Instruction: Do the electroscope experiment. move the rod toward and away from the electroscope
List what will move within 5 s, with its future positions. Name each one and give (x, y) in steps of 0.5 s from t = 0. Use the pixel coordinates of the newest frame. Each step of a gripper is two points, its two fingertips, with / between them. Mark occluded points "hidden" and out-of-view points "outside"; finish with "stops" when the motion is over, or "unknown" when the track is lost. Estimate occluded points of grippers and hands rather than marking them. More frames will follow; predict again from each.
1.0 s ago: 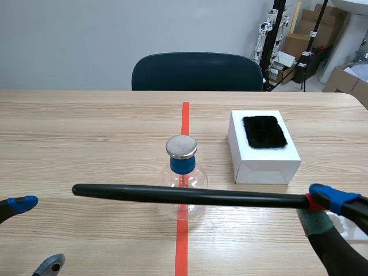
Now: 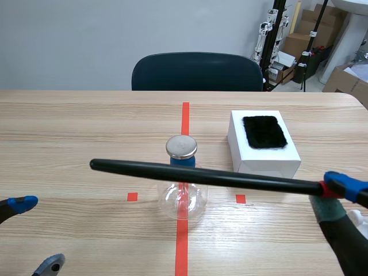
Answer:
black rod with red band: (215, 178) (326, 82) (357, 15) (287, 60) (248, 106) (245, 120) (252, 115) (277, 118) (311, 129) (306, 155) (303, 175)
robot's right gripper: (321, 193)/(330, 183) outside outside (321, 57)/(324, 47) (308, 99)/(309, 92) (304, 108)/(305, 101) (306, 108)/(308, 101) (357, 82)/(365, 71) outside outside outside

